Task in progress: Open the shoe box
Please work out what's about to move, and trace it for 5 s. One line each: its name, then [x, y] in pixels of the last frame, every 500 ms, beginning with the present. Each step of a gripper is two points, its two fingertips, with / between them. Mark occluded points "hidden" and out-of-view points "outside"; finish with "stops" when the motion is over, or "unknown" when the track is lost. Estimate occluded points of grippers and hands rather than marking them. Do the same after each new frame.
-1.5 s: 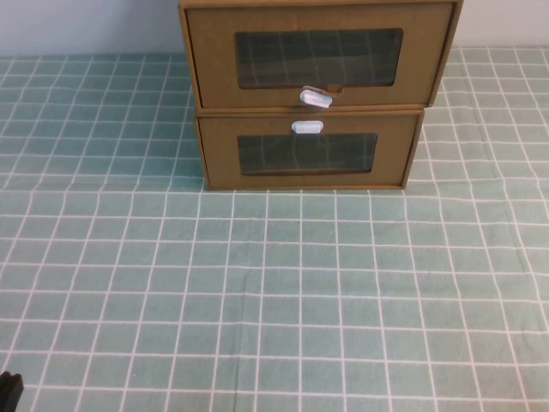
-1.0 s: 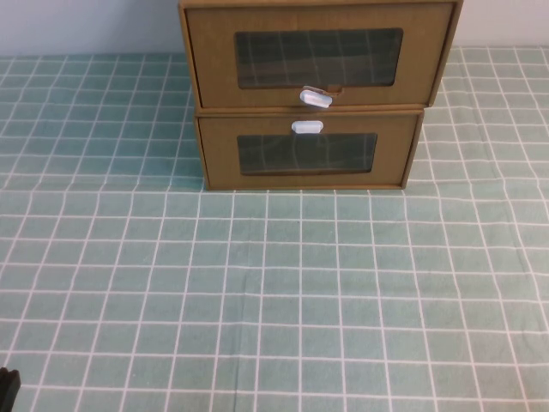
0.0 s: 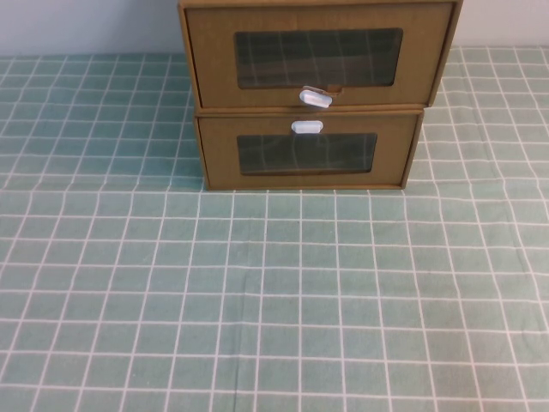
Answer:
right gripper: outside outside outside outside outside outside outside [380, 112]/[373, 141] [355, 104]/[349, 132] [330, 96]/[324, 124] [314, 92]/[309, 117]

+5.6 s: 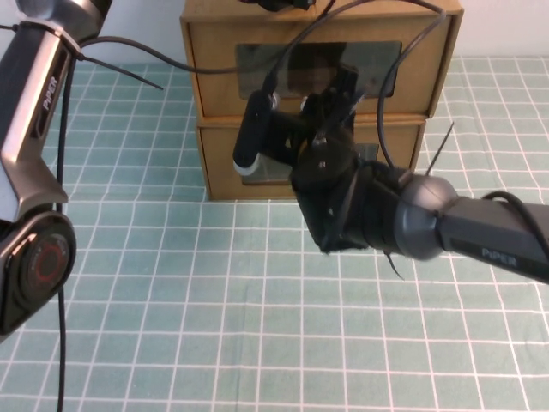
brown cardboard shoe box drawer with window: [320, 69] [328, 94] [329, 120] [325, 128] stops
right gripper: [314, 101]/[311, 116] [317, 157]/[315, 171] [317, 218]/[314, 232] [314, 232]/[311, 245] [350, 225]/[330, 259] [391, 112]/[381, 131] [473, 110]/[462, 129] outside outside outside outside

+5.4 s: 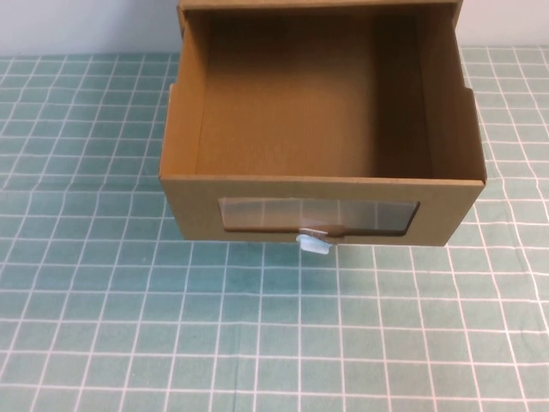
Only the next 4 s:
left gripper: outside outside [0, 343]/[6, 347] [0, 367]/[5, 370] [0, 372]/[4, 374] stops

